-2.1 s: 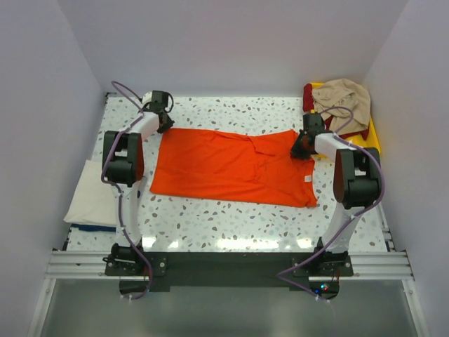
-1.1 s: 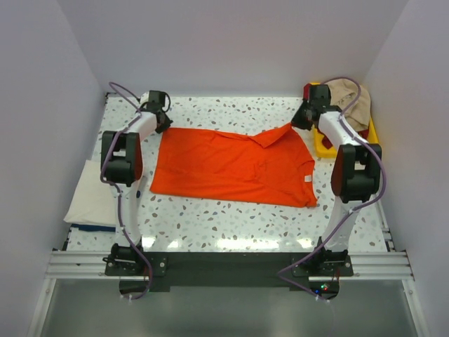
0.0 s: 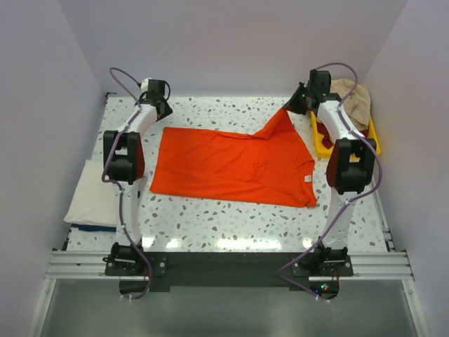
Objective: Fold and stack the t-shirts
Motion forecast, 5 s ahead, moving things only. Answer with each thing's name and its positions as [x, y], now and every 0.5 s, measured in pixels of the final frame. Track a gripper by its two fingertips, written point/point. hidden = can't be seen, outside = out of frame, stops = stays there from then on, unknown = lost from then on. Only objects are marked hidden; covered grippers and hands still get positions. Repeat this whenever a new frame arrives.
orange t-shirt: [236, 165] [236, 165] [236, 165] [236, 165] [236, 165] [236, 165] [235, 165] [234, 162] [232, 157] [230, 153] [228, 156]
robot's left gripper: [161, 116]/[167, 113] [164, 121]/[169, 120] [165, 126]/[169, 125] [167, 125]/[167, 125] [163, 123]/[166, 122] [167, 124]/[172, 123] [167, 128]/[172, 127] [169, 127]/[169, 127] [163, 113]/[163, 113] [162, 115]/[162, 115] [156, 118]/[156, 118]
robot's right gripper: [285, 107]/[285, 107] [284, 112]/[284, 112] [284, 113]/[284, 113] [284, 113]/[284, 113] [284, 109]/[284, 109] [283, 109]/[283, 109] [283, 111]/[283, 111] [283, 112]/[283, 112] [283, 97]/[283, 97] [285, 109]/[285, 109] [296, 123]/[296, 123]

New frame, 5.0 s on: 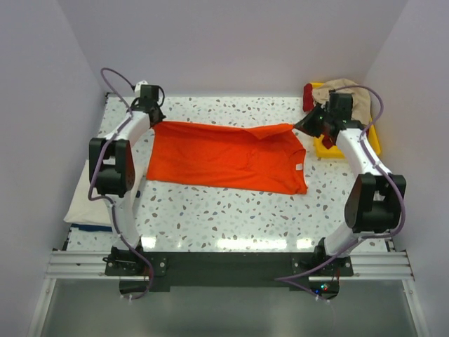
robot's left gripper: [156, 120]/[156, 120] [155, 132]/[155, 132] [155, 135]/[155, 135] [151, 146]/[156, 143] [158, 133]/[162, 131] [168, 134]/[172, 132] [170, 137]/[173, 135] [170, 138]/[172, 137] [170, 138]/[170, 138] [170, 137]/[170, 137] [165, 133]/[171, 129]
robot's right gripper: [296, 126]/[296, 126] [296, 143]/[296, 143] [295, 164]/[295, 164] [294, 173]/[297, 176] [294, 142]/[300, 146] [294, 129]/[300, 132] [290, 139]/[295, 141] [294, 141]/[295, 141] [297, 141]/[297, 141] [306, 135]/[306, 135] [298, 141]/[304, 144]

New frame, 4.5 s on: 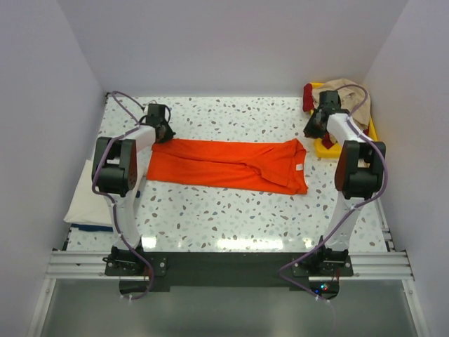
orange t-shirt: [229, 165] [229, 165] [229, 165] [229, 165] [229, 165] [229, 165] [229, 165] [229, 165] [229, 164] [228, 160] [228, 153]
robot's left gripper: [170, 137]/[170, 137] [164, 131]/[170, 128] [147, 139]/[152, 135] [152, 147]/[156, 143] [156, 146]/[156, 146] [157, 145]/[157, 145] [157, 144]/[157, 144] [157, 144]/[157, 144] [159, 132]/[159, 132] [161, 121]/[161, 121] [161, 111]/[161, 111]
robot's right gripper: [306, 136]/[306, 136] [298, 142]/[304, 145] [297, 150]/[302, 153] [293, 162]/[299, 165] [292, 168]/[298, 171] [283, 176]/[289, 178] [282, 181]/[288, 183] [283, 182]/[283, 182] [282, 153]/[282, 153] [287, 113]/[287, 113] [289, 107]/[289, 107]

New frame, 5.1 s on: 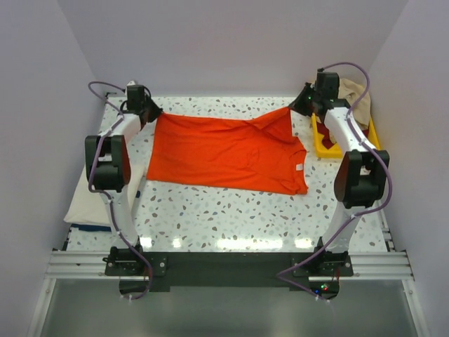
orange t-shirt: [228, 152] [227, 157] [227, 160] [227, 161] stops
robot's left gripper: [162, 111]/[162, 111] [162, 123]/[162, 123] [158, 126]/[158, 126] [157, 138]/[157, 138] [156, 138]/[156, 138] [155, 141]/[155, 141] [154, 147]/[155, 146] [153, 138]/[159, 134] [183, 155]/[187, 152] [186, 153]/[189, 151] [186, 154]/[190, 151]
robot's right gripper: [290, 107]/[290, 107] [290, 124]/[290, 124] [291, 135]/[291, 135] [292, 142]/[292, 142] [293, 150]/[293, 150] [293, 152]/[293, 152] [293, 165]/[293, 165] [281, 165]/[288, 167] [256, 170]/[260, 170] [253, 167]/[256, 167] [256, 165]/[261, 165]

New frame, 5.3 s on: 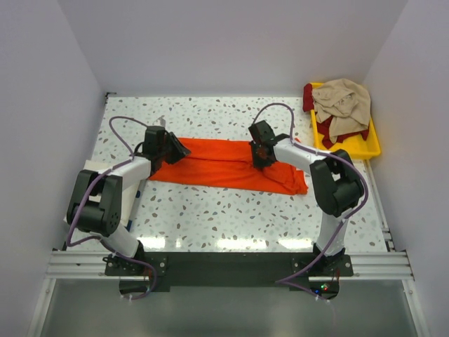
robot's left gripper: [186, 154]/[190, 152] [186, 154]/[190, 152] [186, 155]/[190, 152] [187, 157]/[190, 155] [187, 155]/[191, 153] [187, 133]/[191, 130] [184, 139]/[187, 138] [182, 140]/[184, 138] [180, 139]/[181, 138] [179, 137]/[185, 133] [178, 129]/[181, 127]
robot's right gripper: [257, 166]/[260, 166] [259, 168]/[259, 168] [254, 167]/[254, 167] [246, 166]/[246, 166] [255, 158]/[264, 159] [289, 135]/[297, 138] [291, 137]/[299, 140] [296, 140]/[297, 141] [302, 133]/[302, 133] [299, 140]/[307, 143] [279, 158]/[285, 160]

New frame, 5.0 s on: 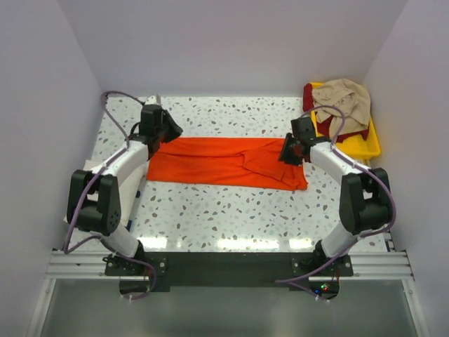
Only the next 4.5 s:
orange t-shirt: [229, 162] [229, 162] [229, 157] [234, 167] [234, 173] [234, 175] [235, 170] [238, 164] [242, 160] [242, 160]
robot's left gripper: [179, 132]/[181, 131] [187, 165]/[188, 165] [193, 175]/[194, 174] [233, 193]/[234, 193] [255, 177]/[258, 177] [229, 177]/[232, 177] [220, 197]/[222, 197] [238, 184]/[240, 184] [240, 165]/[243, 164] [215, 183]/[219, 183]
robot's right gripper: [279, 159]/[285, 161] [279, 165]/[283, 167] [276, 148]/[281, 149] [263, 125]/[269, 125] [241, 127]/[256, 124] [251, 121]/[267, 121] [253, 141]/[261, 141] [243, 123]/[254, 122] [244, 117]/[259, 116] [261, 161]/[272, 162]

